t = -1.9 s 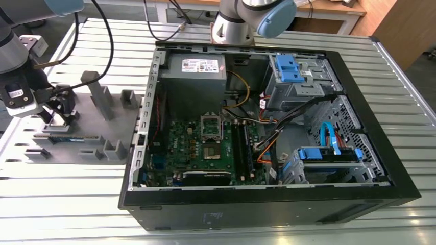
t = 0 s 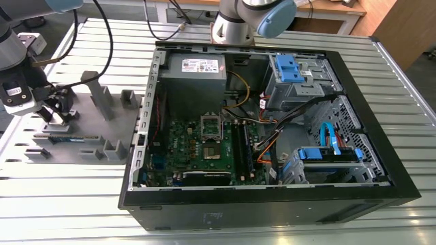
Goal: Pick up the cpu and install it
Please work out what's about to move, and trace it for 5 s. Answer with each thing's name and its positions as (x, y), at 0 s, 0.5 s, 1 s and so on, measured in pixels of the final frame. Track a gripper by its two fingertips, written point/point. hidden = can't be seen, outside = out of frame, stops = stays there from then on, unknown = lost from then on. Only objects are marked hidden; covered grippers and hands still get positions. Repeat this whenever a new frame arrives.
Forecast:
silver CPU chip: (57, 122) (54, 118) (52, 116) (51, 116) (51, 116) (51, 115) (49, 113) (48, 112) (46, 109) (43, 106) (41, 103)
gripper: (72, 124)/(56, 124) (70, 121)/(54, 121) (68, 119)/(52, 119) (67, 118)/(51, 118) (67, 118)/(51, 118) (67, 118)/(51, 118) (66, 117)/(50, 116) (65, 115)/(48, 115) (63, 112)/(46, 112) (61, 110)/(44, 110) (58, 106)/(41, 106)

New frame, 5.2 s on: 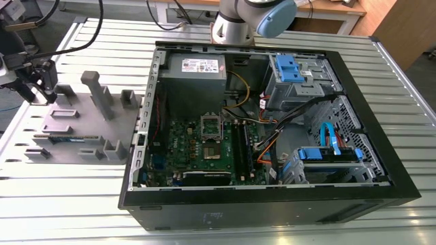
silver CPU chip: (40, 101) (36, 98) (33, 94) (30, 91) (27, 87) (25, 84) (22, 81) (20, 79) (19, 78) stops
gripper: (57, 105)/(39, 105) (54, 102)/(36, 101) (52, 98)/(34, 98) (49, 95)/(30, 95) (46, 91)/(27, 91) (44, 88)/(25, 88) (42, 86)/(22, 86) (40, 84)/(20, 84) (39, 83)/(20, 83) stops

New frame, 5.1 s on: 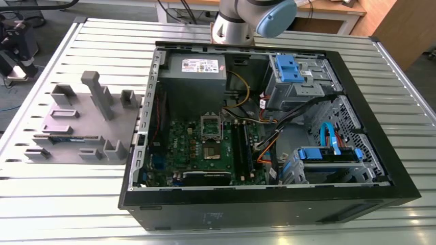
silver CPU chip: (17, 75) (17, 74) (16, 73) (15, 72) (13, 70) (12, 69) (12, 68) stops
gripper: (37, 80)/(17, 80) (37, 80)/(17, 80) (36, 79)/(17, 79) (36, 78)/(16, 78) (35, 77)/(15, 77) (34, 76)/(13, 76) (33, 75)/(13, 75) stops

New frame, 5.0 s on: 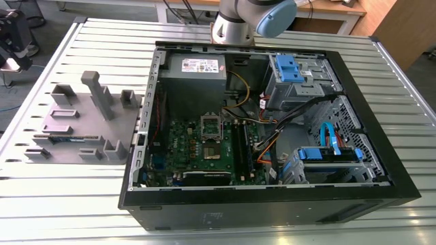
silver CPU chip: (10, 66) (10, 65) (10, 65) (8, 63) (6, 61) (3, 57) (2, 54) stops
gripper: (31, 73)/(11, 73) (31, 72)/(10, 72) (31, 72)/(10, 72) (30, 71)/(9, 71) (28, 68)/(7, 68) (25, 65)/(4, 65) stops

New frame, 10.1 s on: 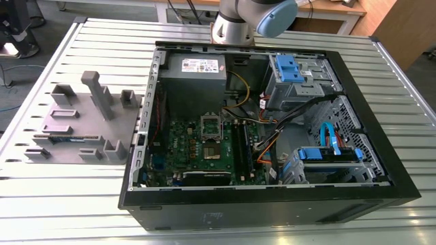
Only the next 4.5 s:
silver CPU chip: (9, 50) (10, 50) (11, 50) (12, 50) (13, 50) (14, 50) (16, 51) (19, 51) (21, 51) (23, 51)
gripper: (30, 58)/(8, 58) (31, 58)/(10, 58) (32, 58)/(11, 58) (33, 58)/(11, 58) (34, 58)/(12, 58) (35, 58)/(13, 58) (37, 58)/(15, 58) (39, 58)/(17, 58) (41, 58)/(19, 58) (43, 59)/(22, 58)

